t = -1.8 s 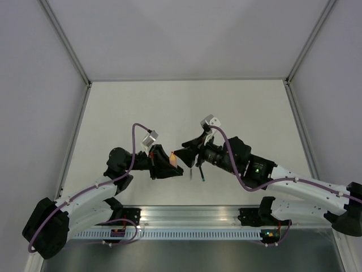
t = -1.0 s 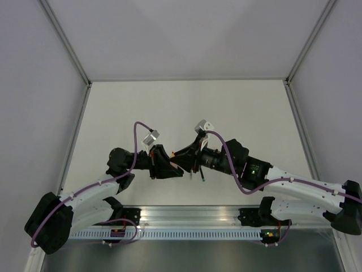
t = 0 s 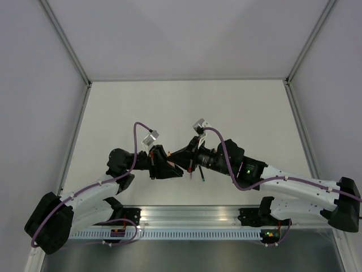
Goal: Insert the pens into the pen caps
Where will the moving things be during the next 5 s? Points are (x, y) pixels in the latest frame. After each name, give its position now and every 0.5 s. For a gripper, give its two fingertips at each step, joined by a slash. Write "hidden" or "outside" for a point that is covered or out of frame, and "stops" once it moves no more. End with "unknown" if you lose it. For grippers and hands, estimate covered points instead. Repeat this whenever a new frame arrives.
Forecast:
orange highlighter pen: (171, 162) (172, 161) (173, 153) (181, 168) (183, 172) (183, 171) (183, 171) (182, 171) (182, 170) (180, 169) (176, 169)
orange pen cap: (213, 152) (213, 152) (213, 152) (214, 154) (215, 154) (216, 154) (217, 153) (218, 155) (218, 156) (219, 157) (193, 145)
robot's left gripper: (183, 173)/(183, 174) (184, 172)/(183, 173) (183, 163)/(184, 164) (186, 171)/(187, 172) (191, 181)/(191, 183) (191, 179)/(192, 181) (191, 179)/(192, 181) (191, 179)/(191, 180) (191, 178)/(191, 180) (189, 176)/(190, 178) (186, 175)/(187, 177)
robot's right gripper: (169, 155)/(169, 155) (170, 155)/(170, 155) (193, 141)/(204, 136) (211, 143)/(222, 141) (213, 148)/(222, 147) (214, 151)/(221, 151) (210, 149)/(215, 149) (214, 153)/(222, 153) (213, 153)/(220, 152) (216, 153)/(220, 153) (188, 135)/(192, 135)

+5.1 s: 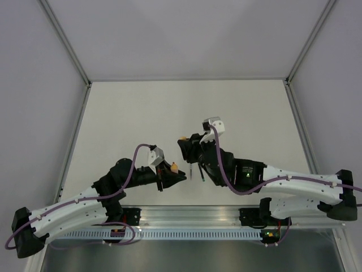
orange pen cap: (184, 140) (175, 151) (174, 150) (170, 155) (168, 159) (168, 161) (167, 163) (166, 162) (167, 162) (167, 162) hidden
robot's right gripper: (180, 139)/(185, 138) (172, 149)/(178, 148) (171, 149)/(176, 147) (166, 152)/(172, 151) (165, 157)/(171, 155) (164, 161)/(170, 160) (163, 163)/(179, 160) (164, 160)/(184, 154) (177, 128)/(177, 128) (158, 141)/(158, 141) (158, 149)/(158, 149)

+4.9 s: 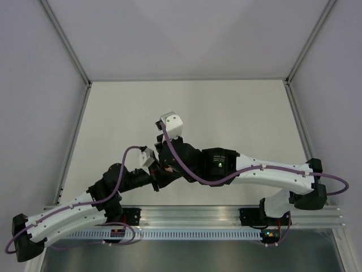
orange highlighter pen: (169, 168) (170, 173) hidden hidden hidden hidden hidden (178, 152) (173, 154) (174, 160) (175, 169)
orange pen cap: hidden hidden hidden hidden hidden hidden (177, 150) (180, 144) (175, 148) (177, 154) (180, 162)
robot's left gripper: (181, 172)/(182, 174) (180, 177)/(181, 178) (180, 181)/(180, 183) (181, 183)/(181, 185) (182, 181)/(183, 182) (182, 176)/(183, 178) (183, 159)/(184, 160) (185, 155)/(186, 156) (179, 160)/(180, 160) (177, 166)/(180, 165) (169, 170)/(176, 169)
robot's right gripper: (157, 147)/(157, 147) (162, 154)/(162, 154) (164, 157)/(164, 157) (169, 160)/(169, 160) (170, 159)/(170, 159) (170, 165)/(170, 165) (172, 147)/(172, 147) (218, 139)/(218, 139) (227, 151)/(228, 151) (220, 154)/(222, 154) (218, 155)/(222, 154)

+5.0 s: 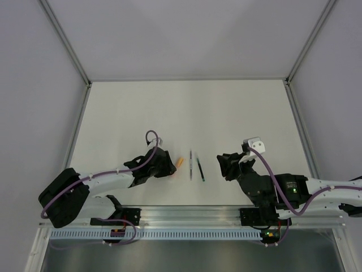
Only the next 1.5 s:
robot's left gripper: (168, 170)/(176, 169) (165, 146)/(180, 147) (161, 149)/(176, 156) (160, 147)/(175, 155)
robot's right gripper: (218, 155)/(222, 154) (208, 149)/(220, 146) (208, 149)/(227, 148) (208, 147)/(226, 147)

